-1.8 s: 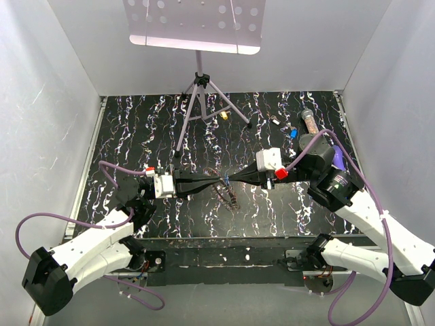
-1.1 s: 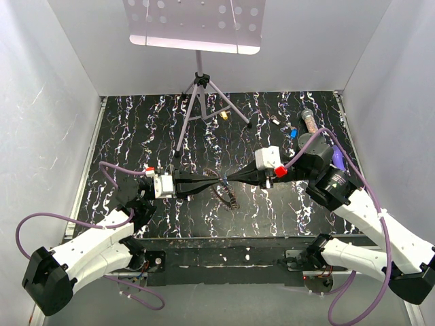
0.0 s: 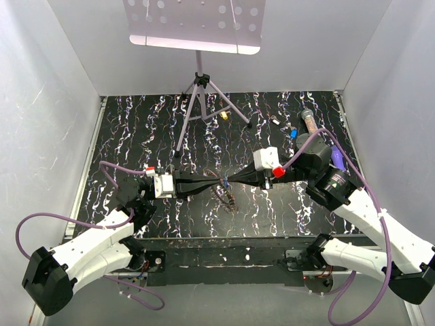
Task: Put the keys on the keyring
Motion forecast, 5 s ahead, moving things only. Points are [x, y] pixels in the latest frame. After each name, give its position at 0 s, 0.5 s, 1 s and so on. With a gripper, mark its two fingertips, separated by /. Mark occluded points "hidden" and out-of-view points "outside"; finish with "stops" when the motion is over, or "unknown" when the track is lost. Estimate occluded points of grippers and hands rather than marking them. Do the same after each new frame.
large metal keyring with red tag: [222, 190] [222, 192] [222, 196] [217, 199] [215, 200] stops
key with blue tag: [226, 183] [240, 170] [266, 183] [275, 197] [290, 204] [292, 195] [287, 184] [287, 179] [287, 174] stops
robot's left gripper: [220, 178]/[220, 180] [221, 178]/[221, 180] [219, 177]/[219, 179] [212, 180]/[213, 182] [211, 183]/[212, 185] [212, 187]/[212, 188] stops
robot's right gripper: [227, 179]/[227, 179] [242, 165]/[242, 165] [268, 177]/[268, 177] [276, 193]/[276, 193] [300, 196]/[300, 196] [299, 186]/[299, 186] [288, 178]/[288, 178] [285, 174]/[285, 174] [285, 174]/[285, 174] [285, 174]/[286, 174] [285, 171]/[287, 171]

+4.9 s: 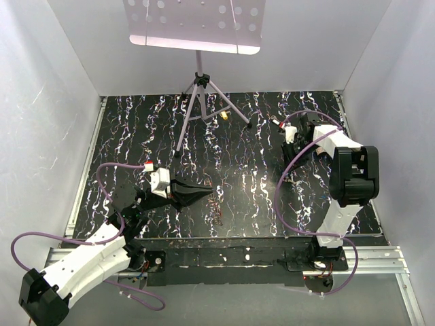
large metal keyring with red tag: [214, 202] [215, 203] [219, 199] [225, 193] [226, 190] [226, 191] [223, 190] [226, 196] stops
robot's left gripper: [212, 188]/[212, 189] [212, 188]/[212, 189] [218, 182]/[218, 183] [222, 174]/[222, 175] [222, 173]/[223, 174] [222, 173]/[222, 175] [221, 174]/[221, 176] [210, 166]/[216, 183] [214, 175]/[217, 184] [216, 177]/[219, 184] [220, 180]/[222, 189]
robot's right gripper: [285, 172]/[287, 171] [284, 161]/[286, 159] [248, 166]/[246, 158] [235, 178]/[232, 170] [228, 181]/[225, 174] [225, 181]/[224, 179] [223, 180]/[223, 180] [228, 186]/[228, 186] stops

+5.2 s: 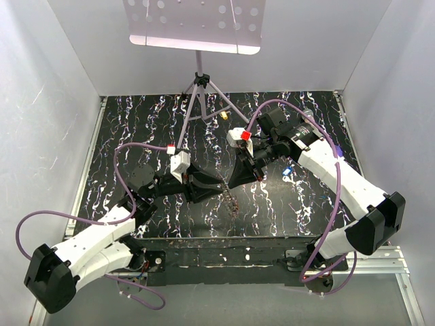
robot's right gripper: [228, 186]/[228, 186] [228, 186]/[228, 186] [228, 186]/[228, 186] [228, 186]/[228, 186] [227, 186]/[227, 186] [227, 186]/[227, 186] [227, 186]/[227, 186] [227, 186]/[227, 186] [226, 186]/[226, 186] [226, 186]/[226, 186] [233, 185]/[230, 176]

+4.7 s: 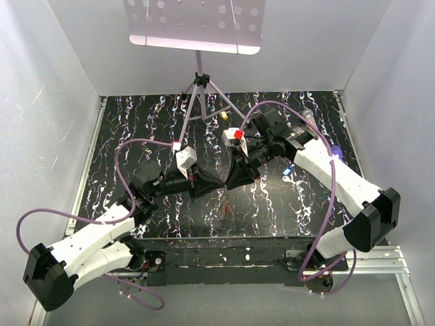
large metal keyring with red tag: [223, 196] [221, 193] [220, 187] [220, 188] [225, 199] [231, 204] [236, 204] [237, 204] [236, 207] stops
robot's left gripper: [224, 182]/[224, 183] [220, 179]/[220, 180] [219, 170]/[220, 172] [219, 173]/[220, 174] [228, 192]/[228, 193] [234, 191]/[233, 192] [235, 190]/[234, 191] [239, 188]/[238, 189] [241, 196]/[240, 198] stops
robot's right gripper: [226, 188]/[225, 185] [243, 181]/[240, 170] [261, 177]/[260, 167] [279, 173]/[285, 164] [275, 182]/[274, 166] [271, 192]/[268, 174] [259, 199]/[252, 183] [255, 204]/[248, 191] [254, 199]/[246, 186] [250, 194]/[242, 182] [248, 200]/[240, 189]

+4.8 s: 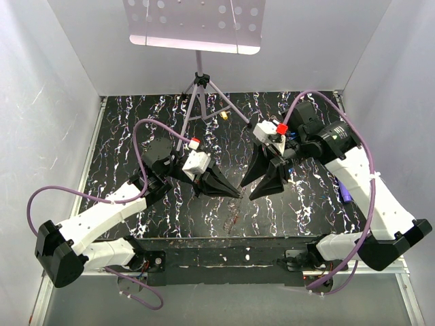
large metal keyring with red tag: [235, 209] [236, 207] [237, 206] [233, 207] [230, 207] [215, 189] stops
robot's left gripper: [240, 194]/[239, 196] [239, 194]/[239, 195] [239, 192]/[238, 194] [238, 192]/[238, 194] [232, 194]/[232, 195] [215, 176]/[216, 177] stops
robot's right gripper: [248, 198]/[240, 186] [248, 202]/[240, 191] [248, 204]/[239, 193] [248, 205]/[239, 193] [263, 181]/[259, 170] [281, 174]/[290, 170] [295, 167]/[295, 167] [290, 174]/[294, 174] [288, 173]/[291, 174] [286, 171]/[289, 172] [286, 173]/[287, 173]

